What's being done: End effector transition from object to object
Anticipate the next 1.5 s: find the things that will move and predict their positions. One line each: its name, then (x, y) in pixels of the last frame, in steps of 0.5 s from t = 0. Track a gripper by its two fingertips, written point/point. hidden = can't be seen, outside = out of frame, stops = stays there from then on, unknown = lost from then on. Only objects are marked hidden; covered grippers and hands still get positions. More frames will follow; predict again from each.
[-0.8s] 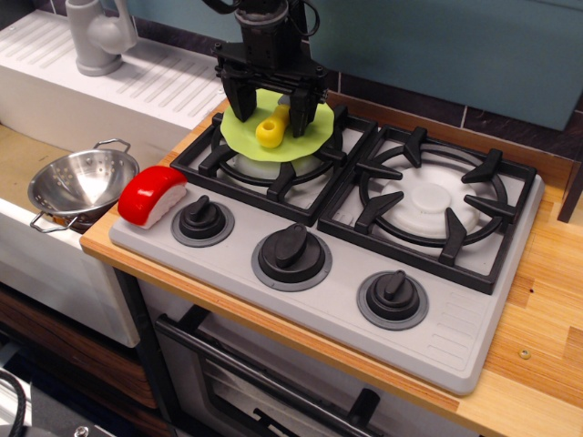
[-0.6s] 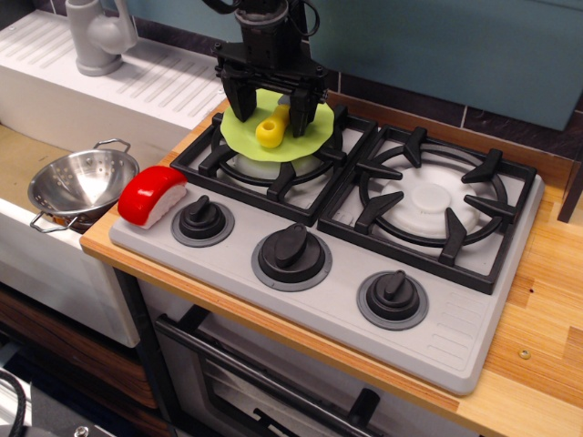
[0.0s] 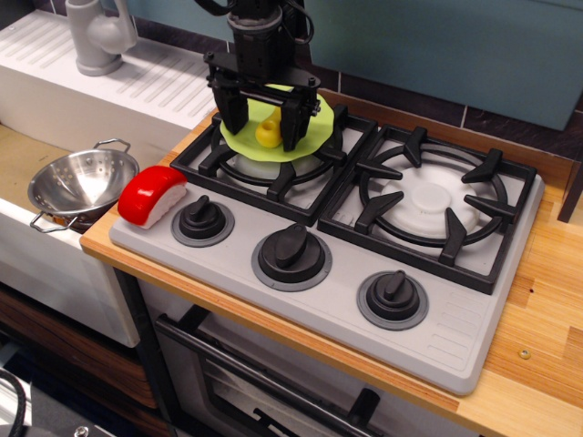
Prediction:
black robot gripper: (236, 132)/(290, 149) (225, 82)/(281, 104) (177, 93)/(233, 116) (133, 123)/(188, 147)

